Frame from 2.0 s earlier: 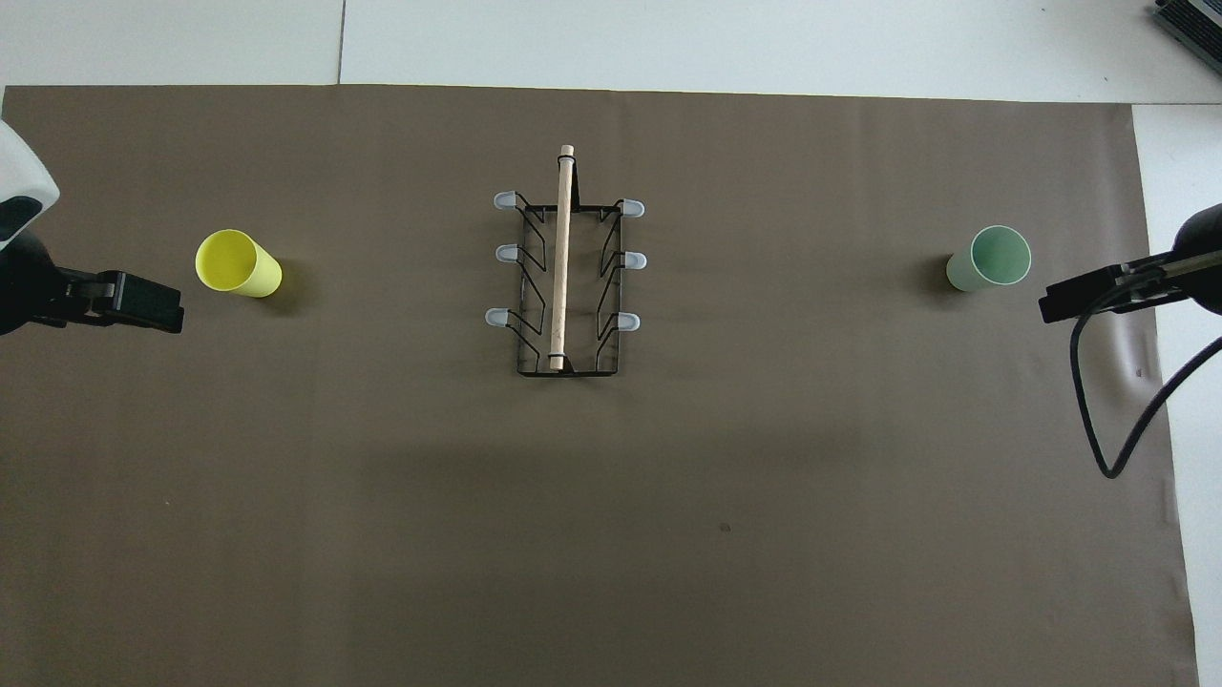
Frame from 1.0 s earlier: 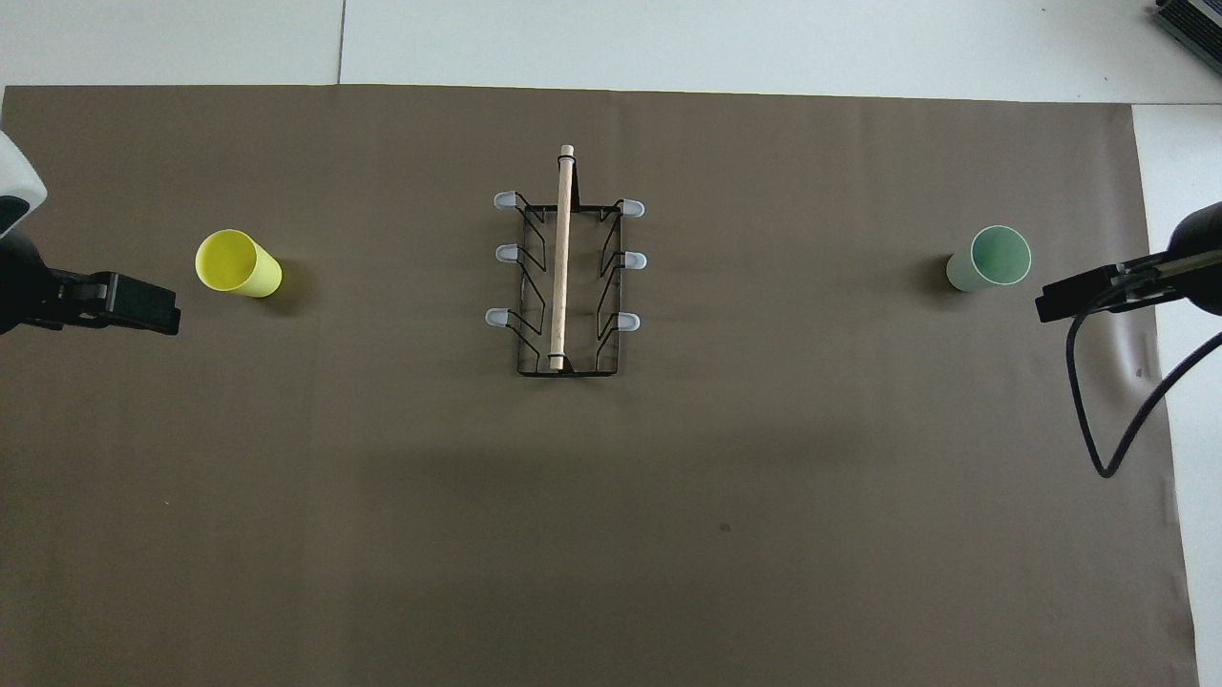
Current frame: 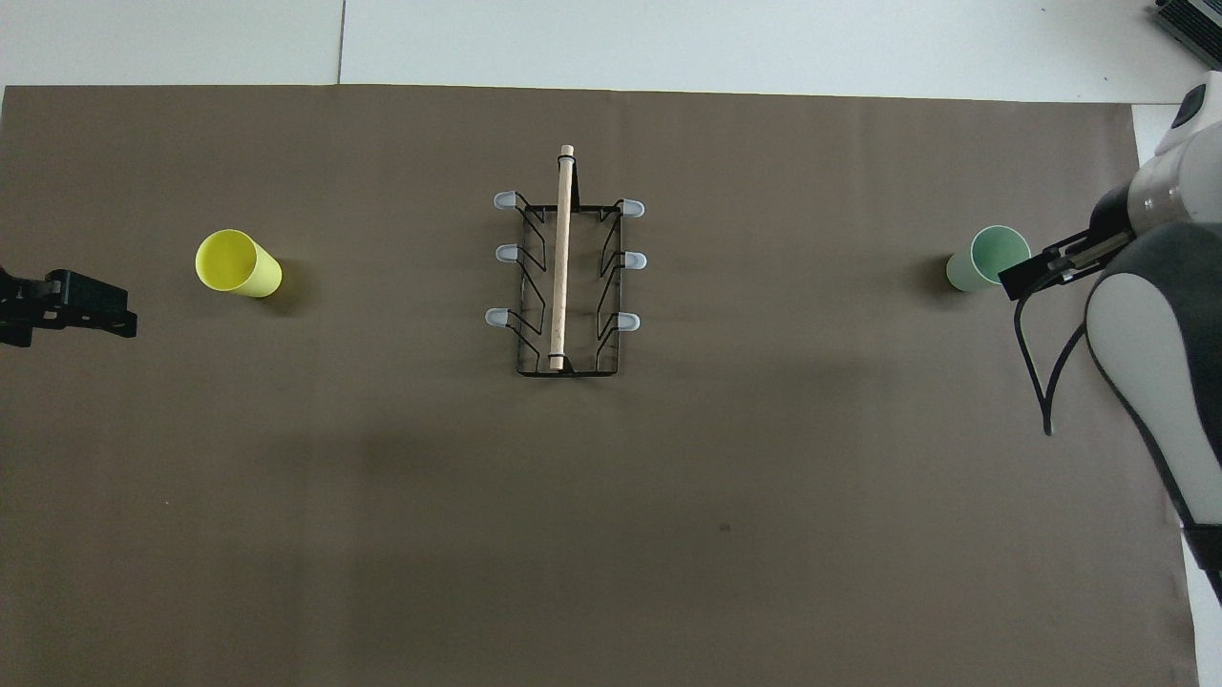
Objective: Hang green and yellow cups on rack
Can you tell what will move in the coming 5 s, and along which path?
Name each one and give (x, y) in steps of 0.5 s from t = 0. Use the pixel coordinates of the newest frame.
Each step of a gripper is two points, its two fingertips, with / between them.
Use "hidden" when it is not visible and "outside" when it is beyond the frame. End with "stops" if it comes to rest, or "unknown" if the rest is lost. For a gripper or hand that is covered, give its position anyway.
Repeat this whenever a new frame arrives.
green cup: (989, 258) (989, 258) hidden (989, 258) (989, 258) (989, 258) (989, 258) (995, 261) (1006, 265) (1018, 263) (1029, 254)
robot's left gripper: (126, 326)/(27, 336) (120, 311)/(30, 345) (86, 295)/(27, 362) (99, 313)/(90, 389) (122, 313)/(152, 374) (145, 301)/(184, 355) (176, 296)/(218, 347) (186, 282)/(232, 331) (202, 271)/(250, 317) (207, 261)/(255, 305) (213, 245)/(263, 288)
robot's right gripper: (1099, 247)/(1013, 283) (1075, 211)/(1018, 281) (1060, 190)/(1043, 274) (960, 216)/(982, 287) (914, 242)/(941, 303) (936, 242)/(961, 302) (959, 237)/(987, 295) (970, 237)/(998, 294) (979, 243)/(1001, 289) (985, 238)/(1002, 282) (996, 229)/(1004, 279)

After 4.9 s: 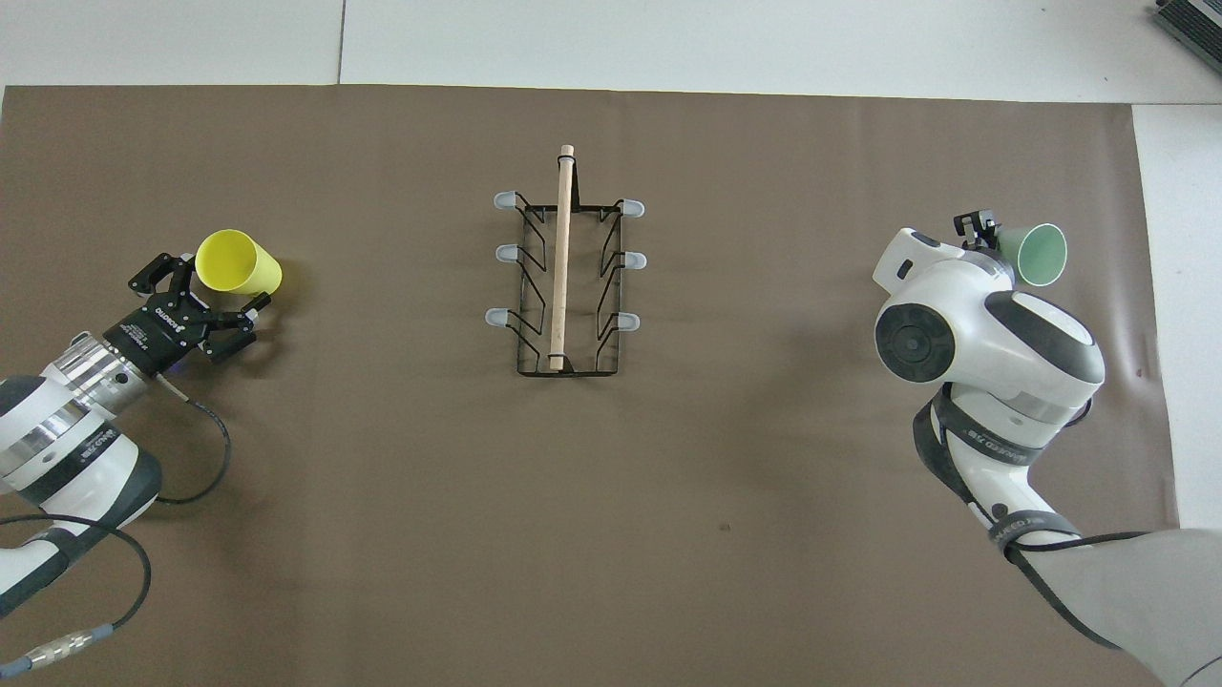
yellow cup: (239, 263) (239, 263) (239, 262) (236, 259) (226, 262) (202, 252) (179, 233) (160, 221) (140, 209) (144, 201) (153, 195)
green cup: (1029, 254) hidden (850, 296) (800, 297) (749, 286) (724, 279) (674, 287) (622, 288) (609, 262) (606, 263) (602, 279)
robot's left gripper: (213, 249)/(262, 292) (218, 241)/(268, 283) (238, 240)/(280, 276) (242, 236)/(278, 267) (236, 234)/(264, 275) (215, 223)/(222, 271) (192, 203)/(179, 250) (183, 186)/(155, 231) (154, 175)/(120, 220) (148, 158)/(117, 206) (161, 156)/(130, 204)
robot's right gripper: (995, 227)/(1006, 275) (967, 249)/(961, 301) (872, 268)/(852, 319) (801, 275)/(773, 324) (744, 264)/(716, 310) (722, 247)/(695, 294) (672, 260)/(637, 300) (628, 264)/(588, 300) (615, 237)/(574, 272) (615, 236)/(574, 269) (603, 262)/(563, 292)

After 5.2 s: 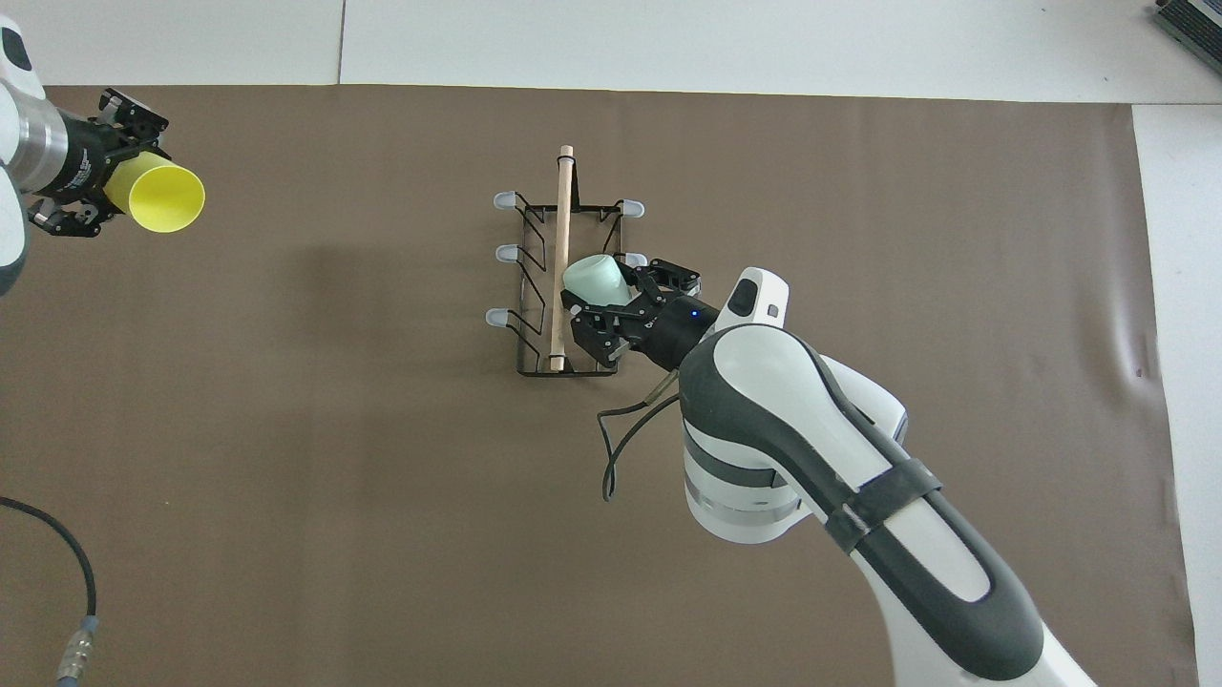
yellow cup: (157, 193) (162, 187) (173, 183) (179, 181) (185, 179) (206, 179) (242, 183) hidden (328, 246) (390, 288) (427, 307)
green cup: (600, 286) (611, 311) (620, 337) (621, 342) (618, 339) (617, 336) (616, 334) (617, 336) (617, 334) hidden hidden
robot's left gripper: (160, 156)/(130, 204) (162, 148)/(132, 197) (168, 146)/(136, 194) (180, 144)/(147, 191) (181, 140)/(148, 188) (203, 140)/(167, 186) (253, 149)/(224, 202) (291, 181)/(269, 238) (345, 233)/(328, 292) (383, 256)/(366, 313) (431, 280)/(412, 335)
robot's right gripper: (605, 267)/(565, 296) (616, 287)/(577, 320) (632, 312)/(593, 345) (632, 311)/(592, 344) (640, 303)/(585, 350) (639, 267)/(585, 327) (702, 222)/(673, 298) (827, 232)/(826, 312) (906, 256)/(923, 339) (1005, 288)/(1018, 378) (1100, 365)/(1067, 458)

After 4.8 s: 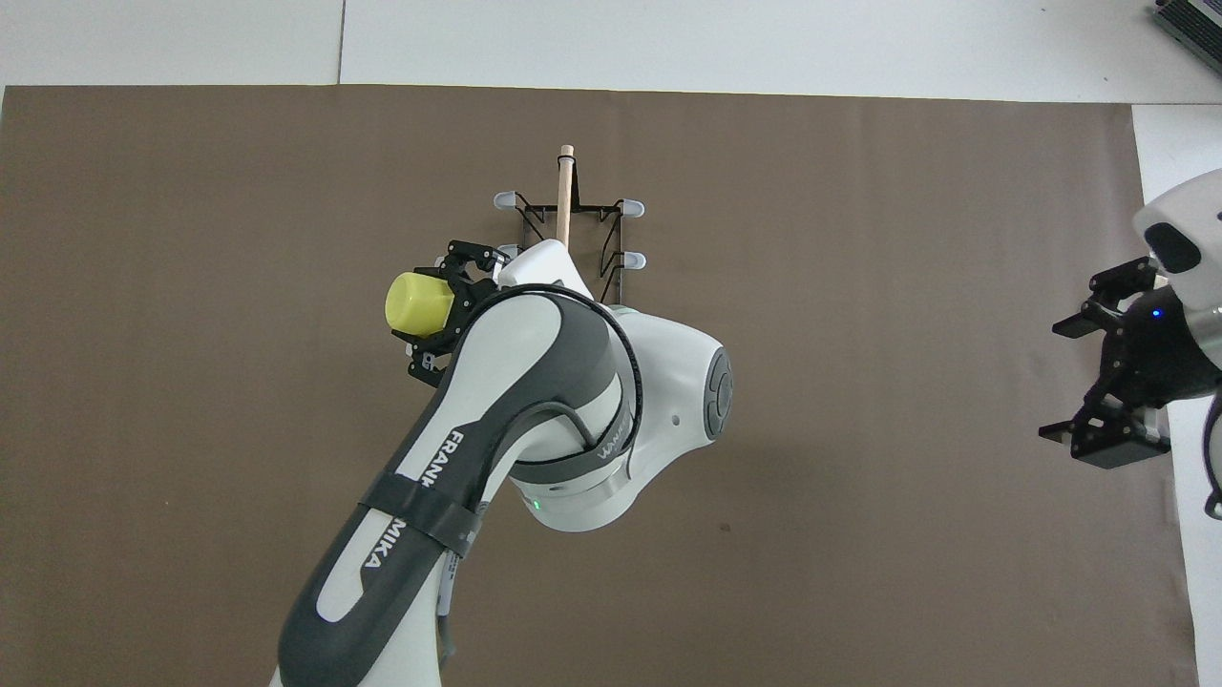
yellow cup: (422, 303) (437, 312) (454, 315) (465, 314) (472, 319) (481, 325) (503, 318) (504, 319) hidden (504, 319) (504, 319)
robot's left gripper: (417, 272)/(399, 327) (438, 285)/(419, 340) (452, 284)/(433, 337) (458, 284)/(440, 337) (464, 287)/(446, 339) (471, 290)/(452, 342) (482, 278)/(455, 353) (461, 241)/(427, 317) (356, 197)/(303, 267) (265, 150)/(198, 213) (181, 156)/(96, 199)
robot's right gripper: (1063, 334)/(1050, 429) (1131, 386)/(1067, 461) (1153, 378)/(1071, 431) (1116, 344)/(1026, 381) (1128, 314)/(1036, 343) (1114, 332)/(1020, 354) (1092, 334)/(997, 355) (1100, 331)/(1004, 351) stops

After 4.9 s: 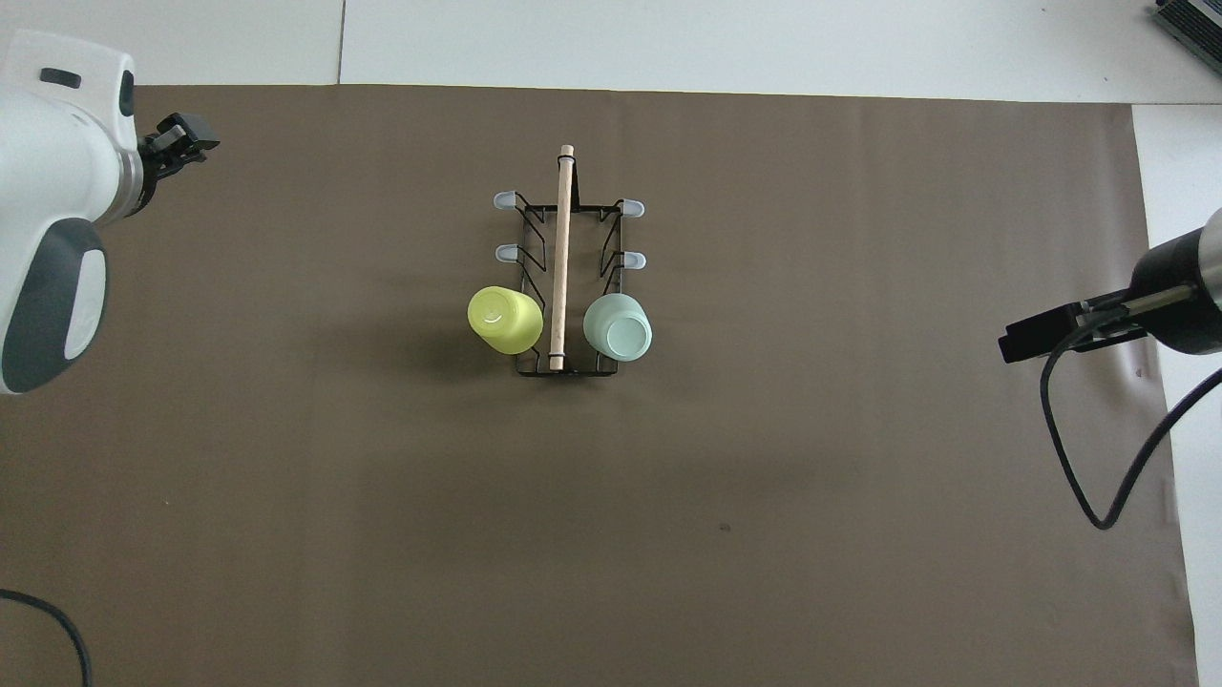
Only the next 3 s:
robot's left gripper: (191, 151)/(111, 201) (196, 212)/(102, 227) (171, 307)/(67, 312) (150, 325)/(44, 328) (164, 327)/(58, 327) stops
robot's right gripper: (1106, 330)/(1010, 349) (1106, 330)/(1010, 349) (1106, 330)/(1010, 349) (1115, 329)/(1018, 347) (1138, 312)/(1036, 330) stops

